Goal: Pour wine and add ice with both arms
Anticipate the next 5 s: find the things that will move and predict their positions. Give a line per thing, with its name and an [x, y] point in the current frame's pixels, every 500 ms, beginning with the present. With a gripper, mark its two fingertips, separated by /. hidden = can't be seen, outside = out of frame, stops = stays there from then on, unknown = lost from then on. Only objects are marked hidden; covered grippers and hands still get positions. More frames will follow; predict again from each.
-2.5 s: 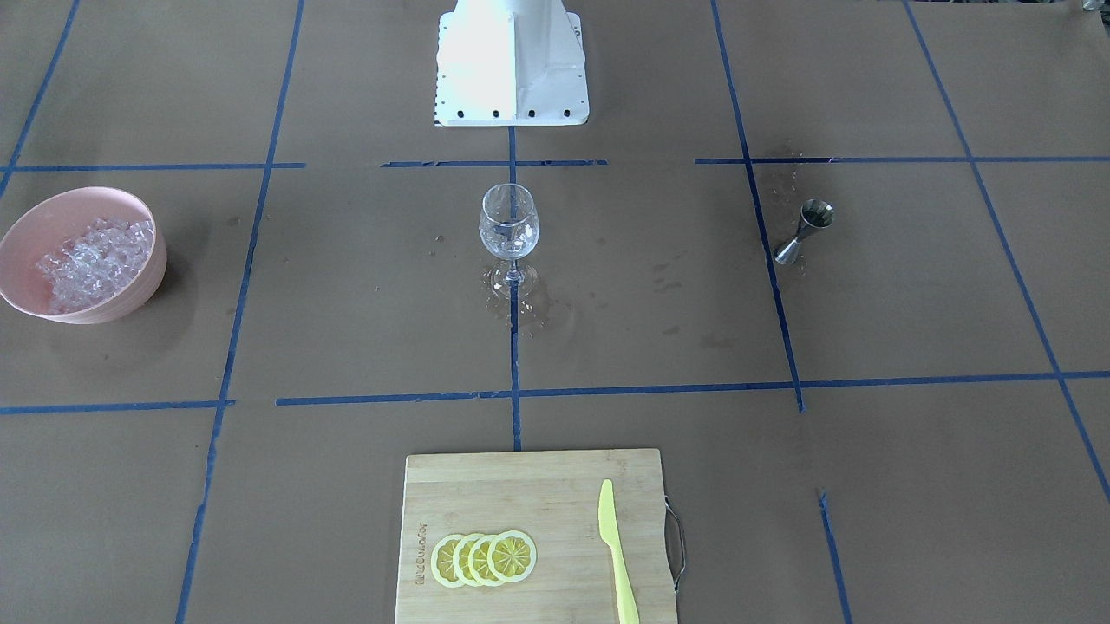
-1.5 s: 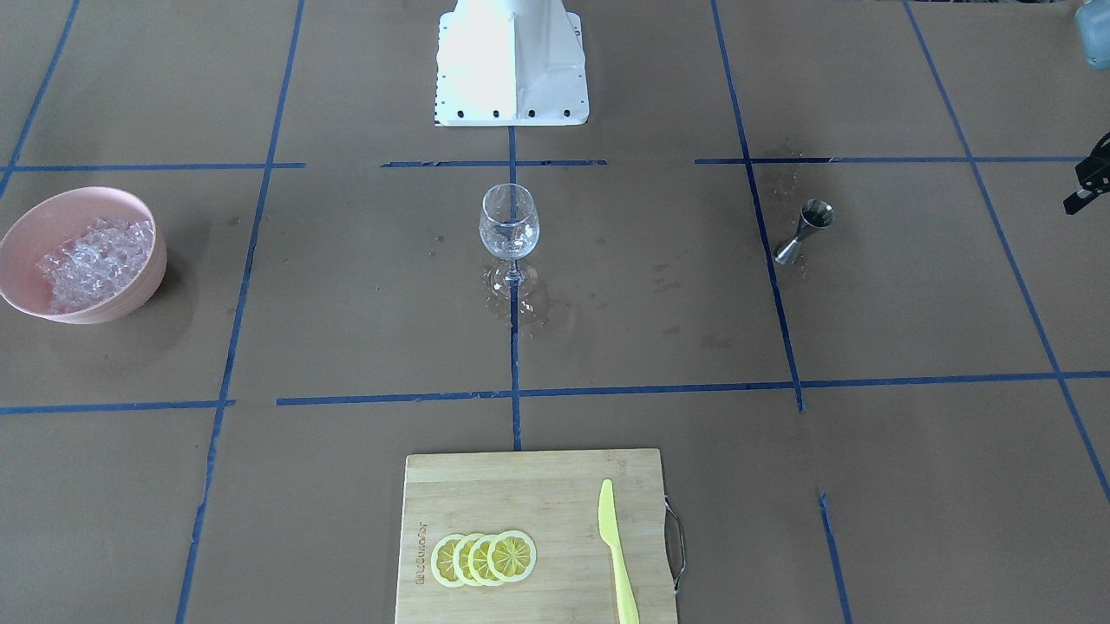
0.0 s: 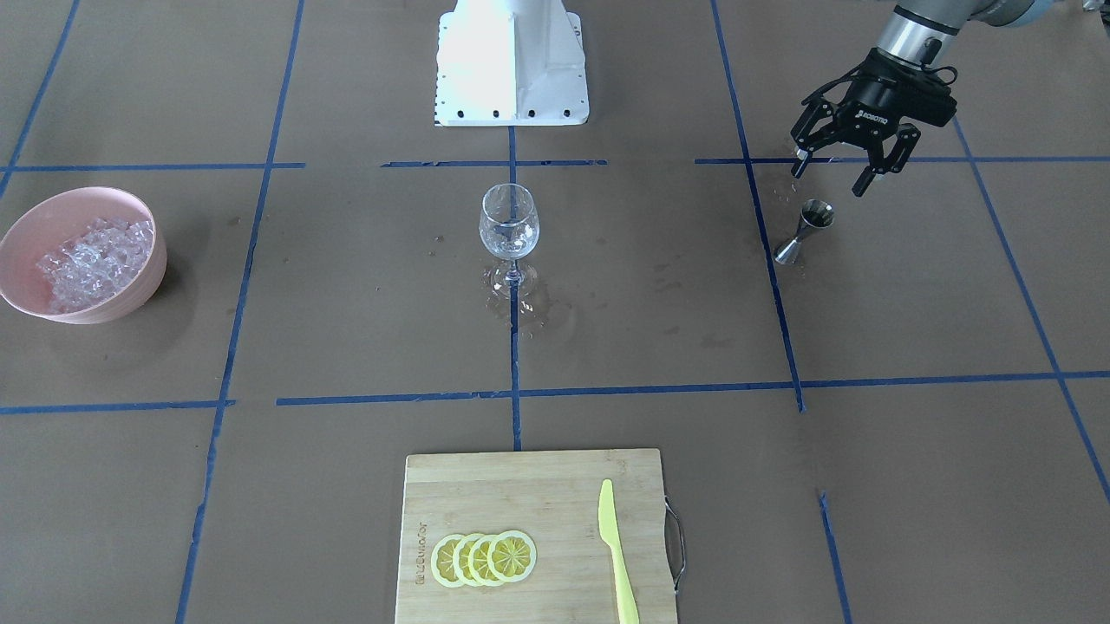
steel jigger: [805, 231] [805, 231] [805, 231] [805, 231] [805, 231] [805, 231] [805, 231] [806, 231] [803, 231] [781, 226] [712, 206]
robot's left gripper: [854, 195]/[798, 178] [845, 184]/[788, 175] [833, 187]/[777, 184] [826, 208]/[772, 207] [818, 218]/[764, 218] [826, 229]/[775, 230] [821, 246]/[774, 248] [814, 253]/[784, 255] [811, 256]/[798, 257] [774, 255]/[760, 255] [690, 241]/[674, 239]

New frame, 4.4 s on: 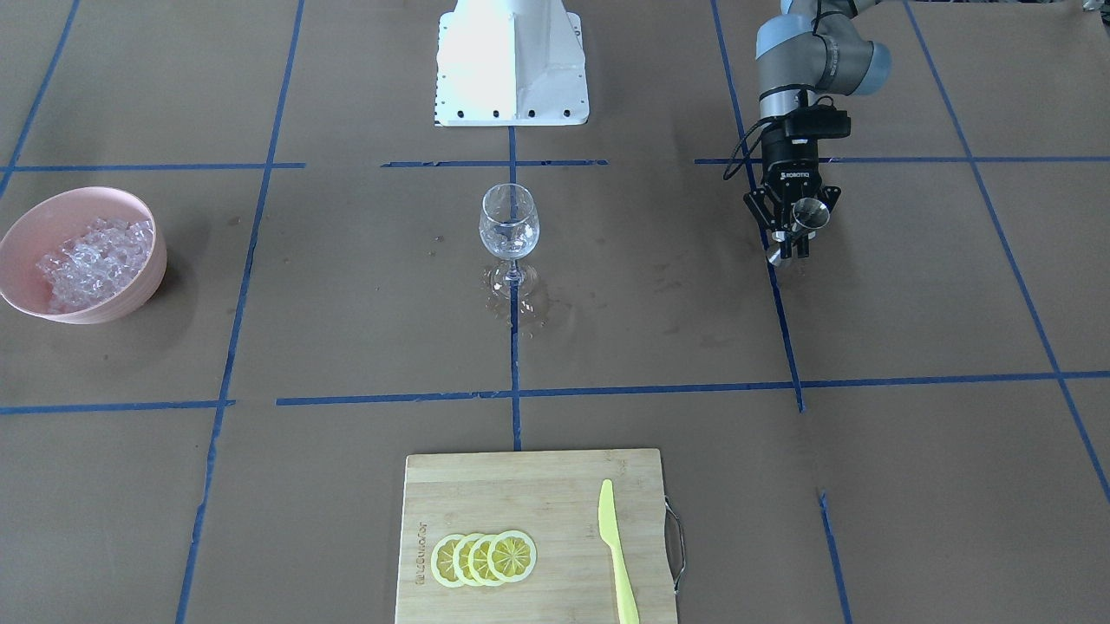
steel jigger: [796, 231] [728, 211] [659, 191] [605, 177] [589, 178] [574, 178] [561, 179] [557, 181] [556, 183] stops
robot's left gripper: [791, 257]/[777, 258] [706, 245]/[691, 244] [640, 221]/[624, 218] [608, 216]/[592, 214] [590, 218]/[574, 218] [581, 216]/[567, 217] [568, 214]/[556, 216] [565, 215]/[554, 217] [562, 217]/[553, 220] [564, 217]/[557, 221] [568, 219]/[564, 224]

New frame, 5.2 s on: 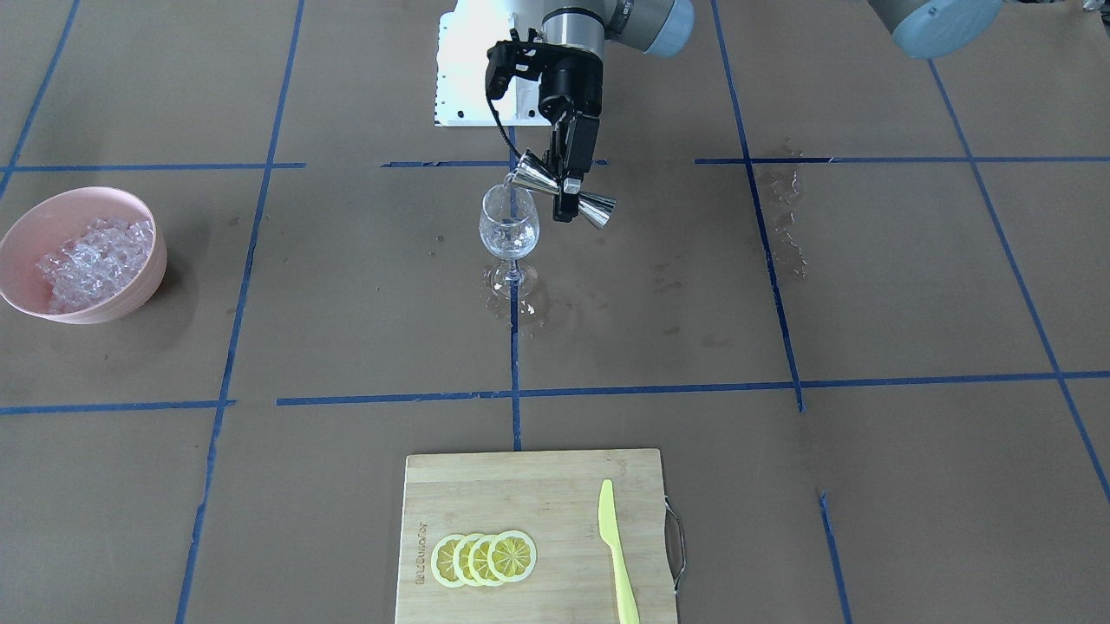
steel jigger: [562, 191] [566, 194] [570, 197] [590, 190] [610, 183] [673, 193] [764, 213] [841, 231] stops
robot's left gripper: [571, 220]/[567, 225] [577, 224]/[574, 229] [577, 223]/[576, 229] [585, 213]/[579, 219] [629, 215]/[614, 218] [663, 242]/[646, 241] [756, 248]/[741, 246] [843, 261]/[830, 260] [859, 270]/[846, 270] [844, 268]/[831, 267] [836, 266]/[824, 265]

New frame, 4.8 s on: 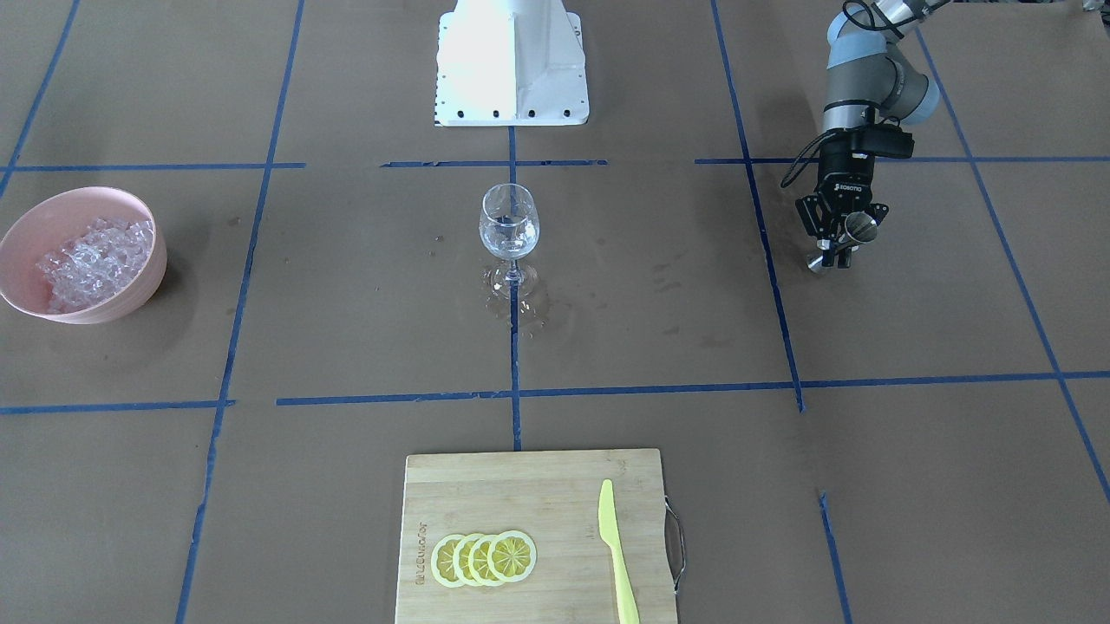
robot's left gripper: [838, 266]/[826, 265] [834, 265]/[821, 264] [831, 263]/[819, 262] [832, 263]/[818, 262] [843, 260]/[806, 257] [845, 254]/[799, 248] [840, 235]/[794, 225] [852, 207]/[804, 197] [923, 211]/[866, 205] [984, 243]/[922, 231] outside/[1044, 268]

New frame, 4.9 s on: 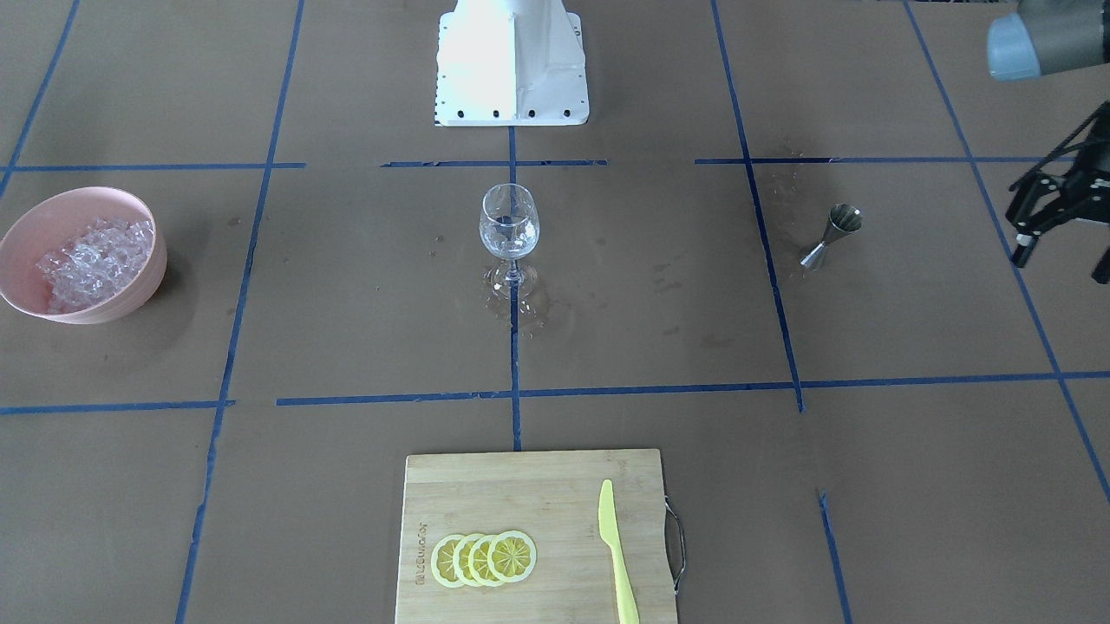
robot's left gripper: [1099, 281]/[1023, 266] outside outside outside outside outside stops
robot's right gripper: outside outside outside outside outside outside outside [96, 239]/[32, 240] [118, 255]/[58, 249] [120, 259]/[64, 252] [116, 260]/[74, 254]

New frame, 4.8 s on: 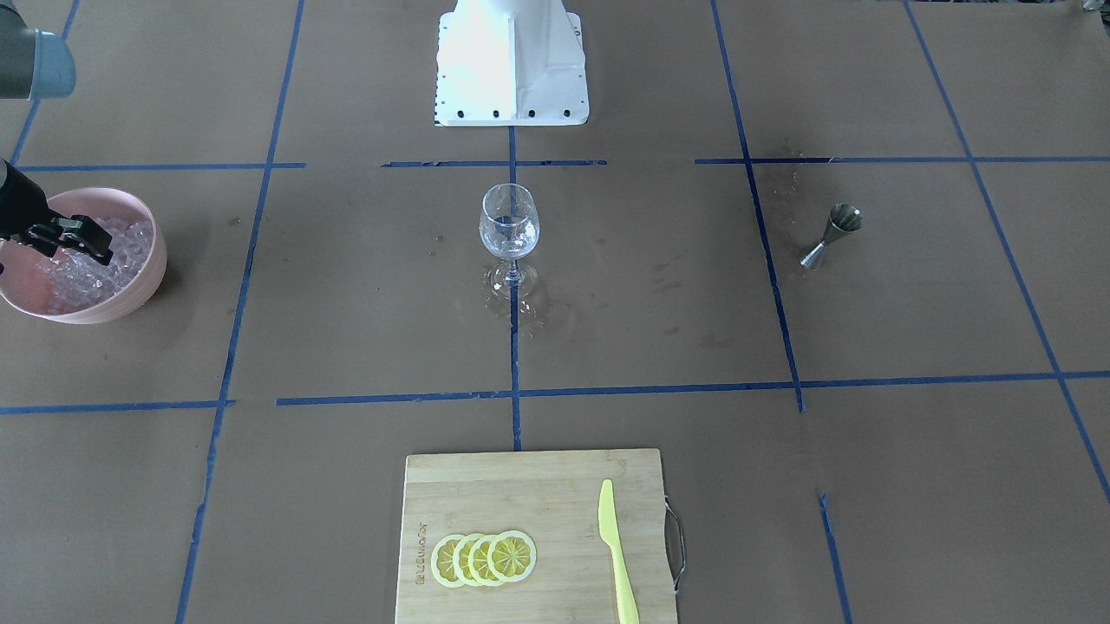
clear ice cube: [85, 258] [84, 256] [86, 249] [209, 229] [433, 205] [492, 197] [503, 207] [506, 222] [510, 236] stops
robot's right gripper: [119, 260]/[67, 253] [106, 259]/[89, 257] [111, 249]/[94, 248] [227, 240]/[211, 240] [451, 204]/[436, 203] [512, 195]/[496, 194] [519, 191]/[503, 190] [525, 192]/[479, 189] [396, 244]/[337, 237] [124, 279]/[59, 277] outside

